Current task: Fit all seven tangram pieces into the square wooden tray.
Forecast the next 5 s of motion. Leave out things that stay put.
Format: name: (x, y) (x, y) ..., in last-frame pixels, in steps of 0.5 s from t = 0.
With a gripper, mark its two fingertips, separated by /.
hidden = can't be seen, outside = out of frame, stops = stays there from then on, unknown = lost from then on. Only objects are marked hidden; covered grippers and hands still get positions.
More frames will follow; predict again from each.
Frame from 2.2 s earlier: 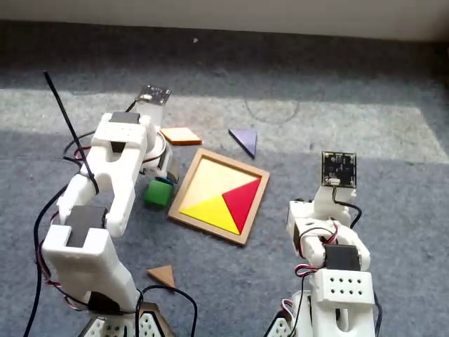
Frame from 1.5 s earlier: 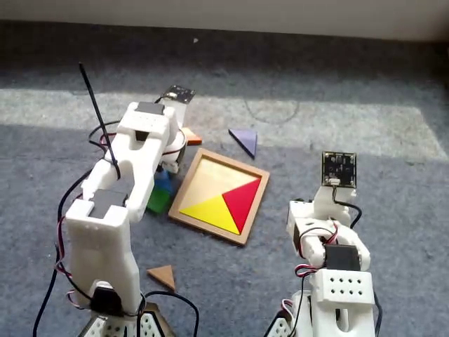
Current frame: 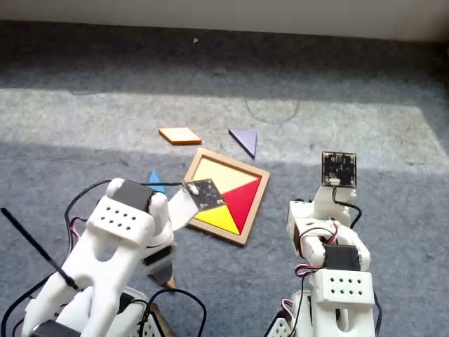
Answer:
small brown triangle: (163, 275) (164, 273) (164, 266) (164, 259) (165, 258) (165, 258) (165, 258) (165, 258) (165, 258) (168, 258) hidden
left gripper: (145, 263)/(162, 285) (157, 262)/(170, 281) (166, 255)/(174, 266) (160, 237)/(173, 250) (151, 237)/(168, 244) (147, 247)/(164, 248) (152, 260)/(175, 261) (153, 262)/(180, 266) (154, 261)/(180, 266) (160, 262)/(180, 264) (158, 254)/(176, 255)

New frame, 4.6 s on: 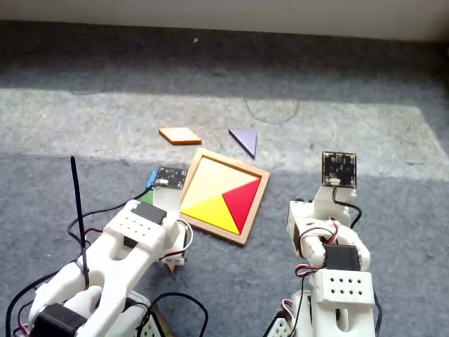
small brown triangle: (169, 258) hidden hidden hidden hidden hidden (237, 176) (239, 176) hidden hidden (246, 174)
left gripper: (162, 263)/(180, 263) (157, 251)/(175, 252) (161, 219)/(177, 214) (190, 192)/(206, 185) (216, 182)/(232, 174) (226, 191)/(242, 179) (213, 185)/(226, 174) (221, 184)/(234, 177) (234, 183)/(246, 178) (233, 190)/(244, 180) (185, 154)/(199, 150)

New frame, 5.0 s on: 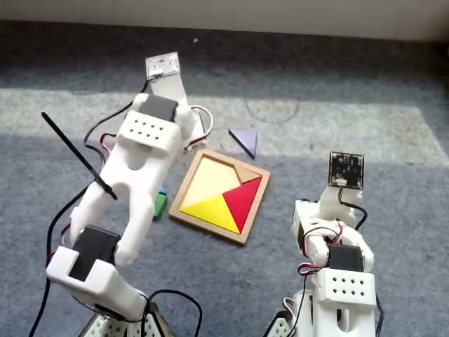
green square: (152, 204) (152, 204) (152, 204) (150, 205) (152, 205) (143, 205) (138, 205) (139, 206) (138, 198) (165, 172) (197, 169)
left gripper: (185, 154)/(199, 150) (156, 156)/(184, 162) (132, 185)/(173, 197) (126, 200)/(168, 216) (135, 198)/(171, 213) (130, 195)/(163, 208) (125, 197)/(158, 207) (126, 200)/(157, 210) (126, 194)/(154, 204) (158, 168)/(177, 181) (193, 160)/(206, 179)

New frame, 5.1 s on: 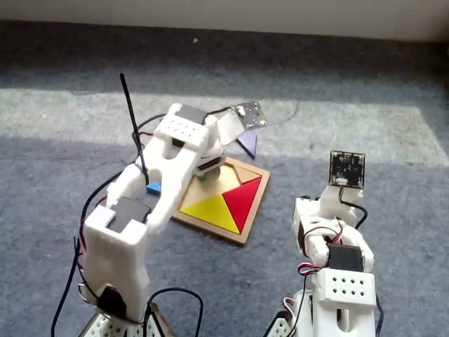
green square: (204, 169) (218, 173) (221, 179) (222, 178) (224, 178) (226, 179) stops
left gripper: (201, 160)/(213, 180) (217, 164)/(226, 186) (217, 166)/(228, 190) (209, 156)/(219, 176) (210, 156)/(218, 172) (219, 165)/(226, 178) (217, 170)/(224, 181) (212, 175)/(220, 184) (217, 178)/(224, 186) (211, 159)/(218, 166) (169, 130)/(177, 134)

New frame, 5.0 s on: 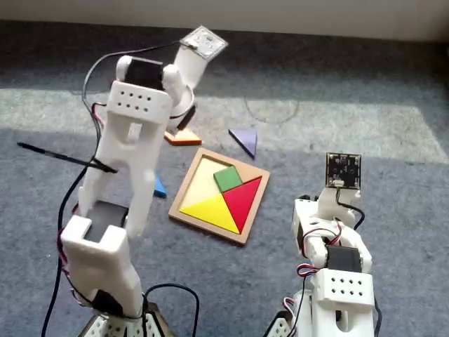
small blue triangle: (156, 185) (156, 185) (156, 185) (156, 185) (157, 186) (159, 187) (156, 184) hidden hidden hidden (194, 241)
left gripper: (169, 130)/(177, 134) (144, 161)/(158, 164) (139, 181)/(166, 189) (138, 189)/(170, 200) (140, 188)/(175, 196) (145, 187)/(173, 191) (144, 181)/(166, 185) (163, 182)/(179, 189) (186, 186)/(193, 200) (203, 203)/(202, 218) (199, 206)/(199, 230)

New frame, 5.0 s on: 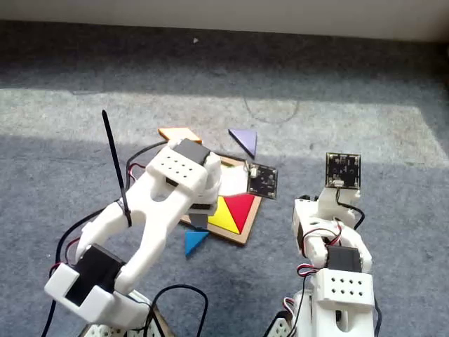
small blue triangle: (194, 241) (194, 241) (194, 241) (193, 242) (189, 247) (182, 251) (182, 251) (182, 251) (183, 250) (185, 249) hidden
left gripper: (199, 206)/(199, 230) (177, 228)/(192, 253) (179, 236)/(195, 258) (185, 239)/(200, 259) (189, 241)/(201, 257) (183, 239)/(194, 249) (178, 235)/(192, 246) (170, 249)/(197, 263) (173, 250)/(196, 261) (176, 250)/(194, 258) (187, 233)/(202, 242)

